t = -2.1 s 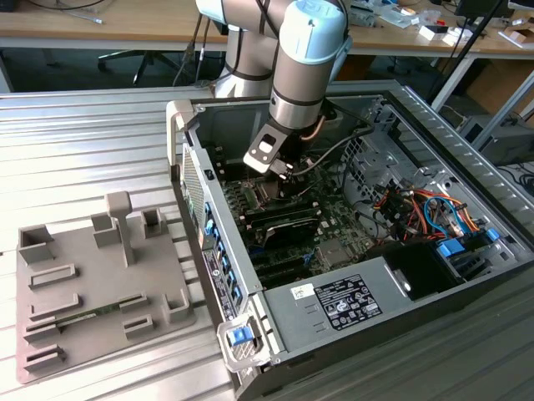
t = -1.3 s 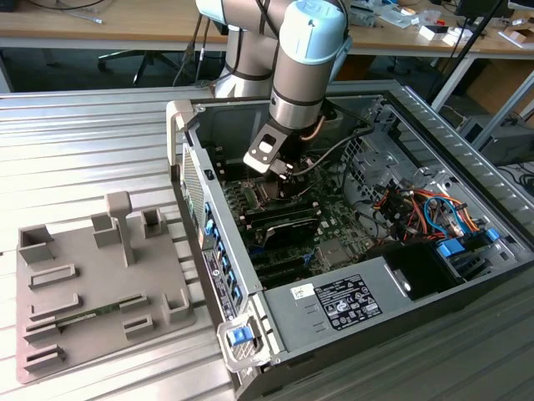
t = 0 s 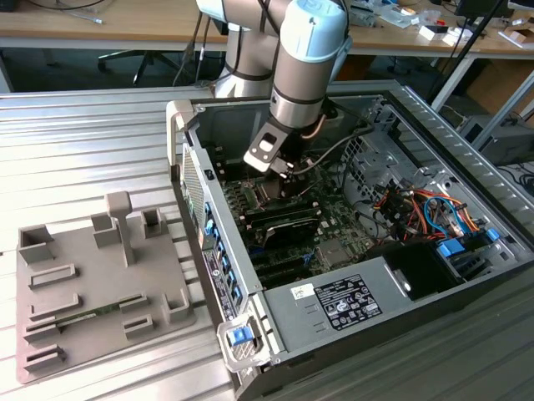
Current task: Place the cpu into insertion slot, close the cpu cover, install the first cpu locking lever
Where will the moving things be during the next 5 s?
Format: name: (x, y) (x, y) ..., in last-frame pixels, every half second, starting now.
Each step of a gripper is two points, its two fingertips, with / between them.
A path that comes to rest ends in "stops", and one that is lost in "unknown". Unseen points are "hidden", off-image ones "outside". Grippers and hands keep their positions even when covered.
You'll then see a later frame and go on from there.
gripper: (285, 194)/(274, 174) (286, 191)/(275, 171) (283, 188)/(276, 177) (279, 185)/(279, 185) (281, 178)/(281, 178) (283, 176)/(283, 175) (284, 174)/(284, 174) (285, 173)/(285, 173) (283, 174)/(282, 174) (285, 172)/(285, 172) (290, 170)/(290, 169)

